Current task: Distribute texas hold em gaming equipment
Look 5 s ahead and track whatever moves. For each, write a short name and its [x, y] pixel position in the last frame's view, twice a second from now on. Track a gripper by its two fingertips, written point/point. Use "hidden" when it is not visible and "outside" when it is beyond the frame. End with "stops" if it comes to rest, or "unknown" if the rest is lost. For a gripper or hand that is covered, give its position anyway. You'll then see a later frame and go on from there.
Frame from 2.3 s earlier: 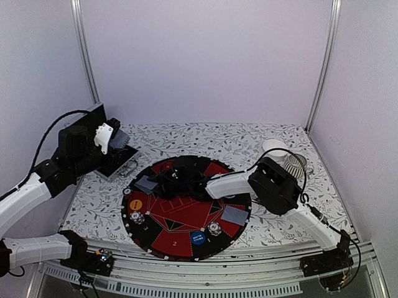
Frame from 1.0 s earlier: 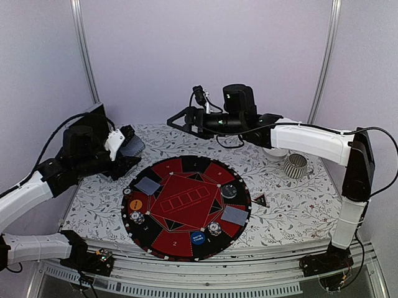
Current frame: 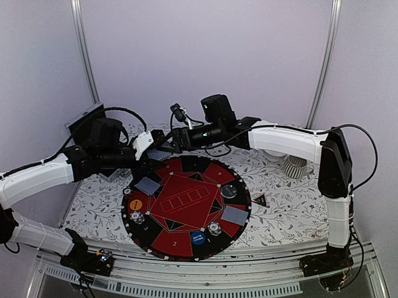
deck of blue-backed cards: [158, 153] [157, 153] [157, 153] [157, 153] [157, 153] [157, 152] [157, 152] [156, 151] [155, 151] [154, 148] [152, 146]
blue-backed playing card: [158, 153] [158, 153] [158, 152] [158, 152] [158, 152] [158, 152] [159, 150] [165, 140] [172, 126] [232, 166] [234, 205]
robot's left gripper: [161, 153]/[166, 164] [160, 155]/[164, 165] [159, 154]/[163, 164] [158, 153]/[163, 164] [158, 153]/[163, 164] [158, 153]/[163, 164] [158, 153]/[163, 164] [158, 153]/[163, 164] [156, 152]/[162, 163] [152, 150]/[159, 160] [152, 148]/[158, 158]
robot's right gripper: [158, 147]/[170, 146] [163, 147]/[175, 145] [166, 146]/[171, 145] [164, 146]/[175, 143] [156, 143]/[169, 139] [159, 147]/[173, 143] [163, 145]/[170, 142] [169, 137]/[171, 137] [176, 123]/[177, 123] [234, 164]/[235, 164] [236, 204]/[237, 204]

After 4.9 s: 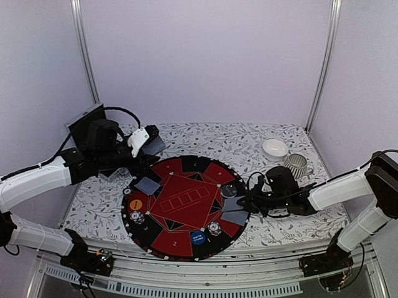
deck of blue-backed cards: [152, 146] [152, 146] [152, 145] [152, 145] [153, 148] [154, 155] [156, 161] [157, 163] [157, 162] [157, 162] [150, 154]
blue-backed playing card: [234, 204] [234, 208] [234, 212] stops
ace of diamonds card: [152, 146] [152, 146] [152, 145] [152, 145] [153, 148] [154, 155] [156, 161] [157, 162] [159, 158] [163, 151] [168, 150]
red face card: hidden hidden hidden hidden hidden hidden hidden hidden hidden [157, 162] [150, 154]
robot's left gripper: [152, 148]/[158, 158] [152, 148]/[158, 157] [152, 147]/[158, 157] [151, 147]/[158, 157] [152, 149]/[158, 159] [158, 157]/[162, 169] [160, 160]/[164, 172] [158, 160]/[163, 172] [158, 161]/[162, 173] [158, 161]/[162, 172] [156, 160]/[161, 170]
robot's right gripper: [237, 203]/[237, 203] [237, 207]/[237, 207] [238, 211]/[239, 211] [239, 210]/[244, 218] [245, 184]/[261, 200] [185, 134]/[196, 134] [162, 154]/[170, 154] [160, 156]/[173, 155] [166, 155]/[177, 152] [169, 152]/[170, 152] [180, 137]/[181, 137]

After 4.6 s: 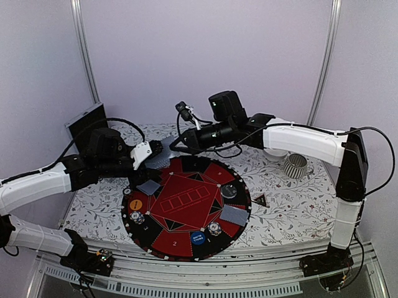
deck of blue-backed cards: [157, 162] [148, 150] [139, 139] [134, 132] [134, 132] [134, 131] [134, 131] [134, 131] [134, 131] [136, 134] [145, 145]
ace of diamonds card: [164, 149] [169, 151] [175, 152] [163, 166] hidden [159, 206] [159, 208] [159, 208] [159, 208] hidden [159, 208]
red face card: [157, 162] [148, 150] [139, 139] [134, 132] [134, 132] [134, 131] [134, 131] [134, 131] [134, 131] [136, 134] [145, 145]
robot's left gripper: [157, 161]/[162, 172] [153, 154]/[158, 164] [134, 141]/[142, 148] [130, 137]/[138, 143] [129, 136]/[138, 143] [130, 137]/[138, 143] [129, 136]/[138, 143] [129, 136]/[138, 143] [130, 136]/[138, 143] [132, 136]/[140, 143] [149, 150]/[154, 160]
robot's right gripper: [172, 147]/[172, 147] [187, 130]/[187, 130] [184, 139]/[184, 138] [162, 185]/[162, 184] [167, 201]/[167, 201] [165, 210]/[164, 209] [163, 212]/[163, 211] [162, 215]/[162, 214] [161, 219]/[159, 207] [149, 203]/[150, 172] [173, 127]/[185, 123]

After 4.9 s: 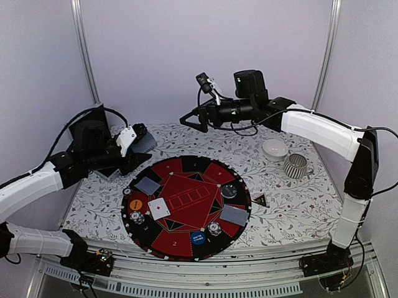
deck of blue-backed cards: [144, 143] [147, 149] [148, 153] [148, 153] [148, 153] [148, 152] [147, 149] [140, 141] [135, 134] [132, 131] [131, 130]
red face card: [144, 143] [147, 149] [148, 152] [149, 151] [152, 147] [157, 139] [171, 114] [185, 110] [183, 130] hidden hidden
black-suit number card: hidden hidden hidden hidden [148, 153] [148, 152] [147, 149] [140, 141] [135, 134] [132, 131] [131, 130]
robot's left gripper: [145, 146]/[151, 155] [151, 152]/[155, 163] [151, 152]/[155, 163] [150, 153]/[155, 164] [149, 153]/[154, 164] [149, 153]/[154, 163] [147, 151]/[153, 161] [138, 143]/[145, 151] [130, 137]/[139, 144] [129, 135]/[137, 141] [129, 134]/[137, 140]
robot's right gripper: [179, 123]/[191, 115] [155, 140]/[166, 139] [150, 146]/[163, 144] [155, 147]/[164, 143] [158, 145]/[160, 144] [163, 140]/[163, 140] [178, 113]/[178, 113] [195, 105]/[195, 104] [183, 138]/[183, 137] [165, 175]/[165, 174] [177, 199]/[177, 199]

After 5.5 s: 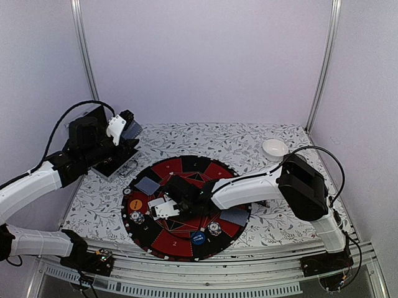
deck of blue-backed cards: [131, 130] [131, 130] [131, 130] [131, 130] [131, 130] [132, 131] [136, 141] [139, 151] [142, 159] stops
black-suit number card: [131, 130] [131, 130] [131, 130] [131, 130] [131, 130] [132, 131] [136, 141] [139, 151] [143, 159] [144, 156] [147, 153]
robot's left gripper: [129, 134]/[137, 140] [129, 133]/[137, 140] [129, 134]/[137, 141] [128, 133]/[137, 140] [128, 133]/[137, 140] [128, 133]/[137, 140] [141, 146]/[147, 157] [148, 154]/[153, 166] stops
robot's right gripper: [176, 205]/[176, 205] [176, 207]/[176, 206] [176, 207]/[176, 207] [176, 208]/[176, 208] [176, 211]/[174, 205] [178, 219]/[174, 208] [174, 137]/[188, 119] [153, 146]/[166, 140] [143, 152]/[159, 146] [151, 150]/[167, 143] [154, 151]/[160, 147]

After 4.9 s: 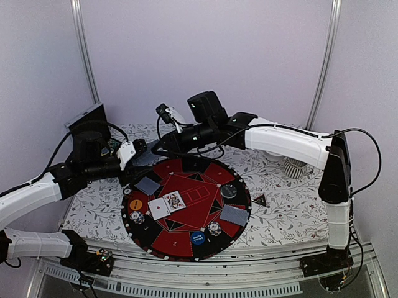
deck of blue-backed cards: [144, 159] [144, 158] [144, 156] [142, 150] [138, 145] stops
black-suit number card: [147, 154] [152, 149] [163, 131] [184, 139] [187, 163] [186, 183] [186, 193] stops
robot's left gripper: [148, 156]/[152, 168] [147, 156]/[152, 168] [147, 155]/[152, 167] [144, 152]/[150, 163] [136, 145]/[144, 154] stops
robot's right gripper: [154, 151]/[160, 147] [159, 147]/[160, 146] [167, 134]/[167, 134] [197, 117]/[197, 117] [191, 159]/[191, 159] [191, 193]/[191, 192] [191, 198]/[191, 197] [189, 200]/[189, 199] [190, 202]/[188, 194] [189, 214]/[185, 203] [178, 157]/[183, 147]

